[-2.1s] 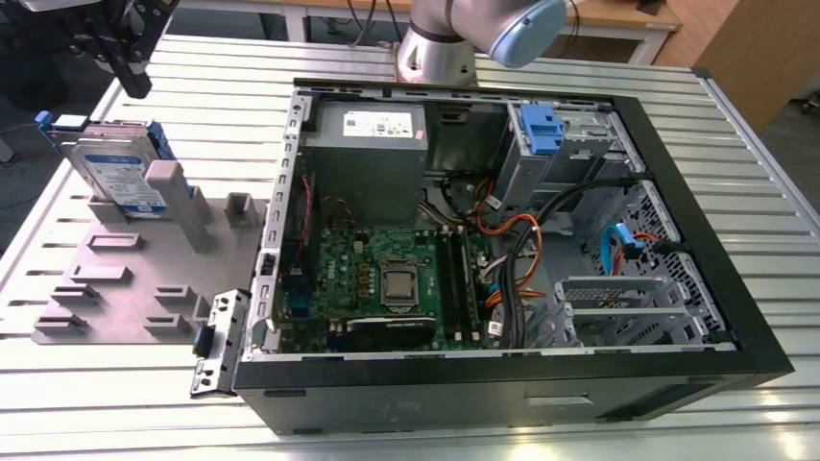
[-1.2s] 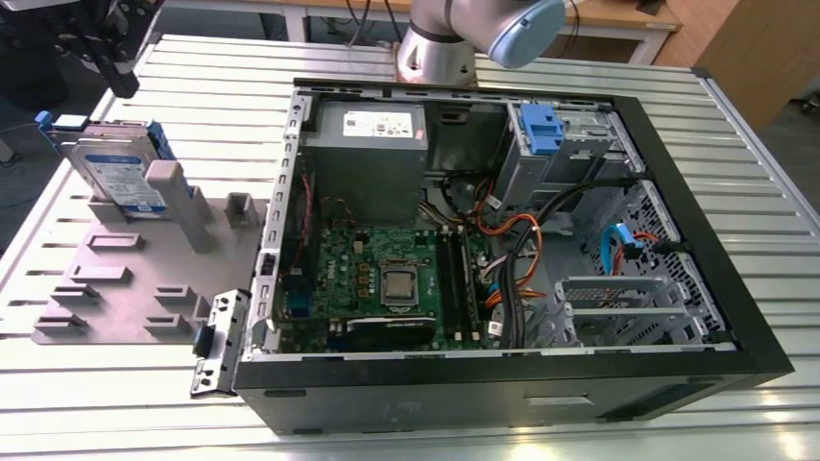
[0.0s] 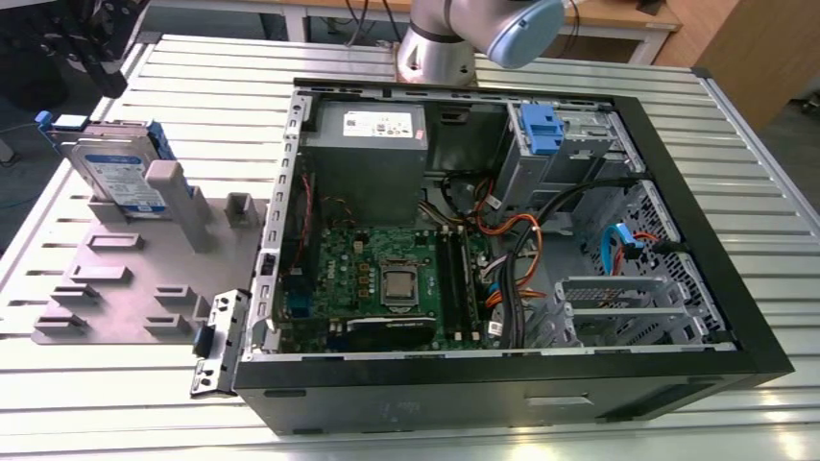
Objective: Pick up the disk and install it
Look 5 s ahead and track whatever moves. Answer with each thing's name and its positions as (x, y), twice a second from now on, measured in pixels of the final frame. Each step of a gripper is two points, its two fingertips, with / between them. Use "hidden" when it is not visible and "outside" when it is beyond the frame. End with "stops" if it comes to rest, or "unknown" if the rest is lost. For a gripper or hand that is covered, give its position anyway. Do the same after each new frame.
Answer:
gripper: (127, 102)/(126, 102) (122, 102)/(122, 102) (118, 102)/(117, 102) (115, 102)/(115, 102) (113, 102)/(113, 102) (113, 102)/(113, 102) (114, 104)/(113, 104) (111, 109)/(111, 109) (107, 114)/(107, 114) (106, 121)/(105, 121) (108, 125)/(107, 125)

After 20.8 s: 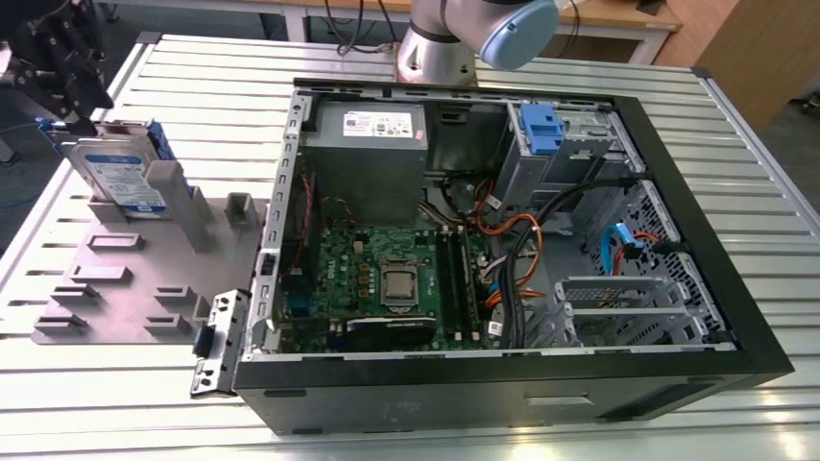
gripper: (110, 122)/(97, 142) (112, 115)/(93, 147) (114, 118)/(95, 150) (117, 124)/(99, 156) (120, 130)/(103, 162) (124, 136)/(107, 168) (125, 137)/(108, 169) (125, 138)/(108, 169) (125, 138)/(108, 170) (124, 142)/(110, 168) (123, 145)/(112, 166)

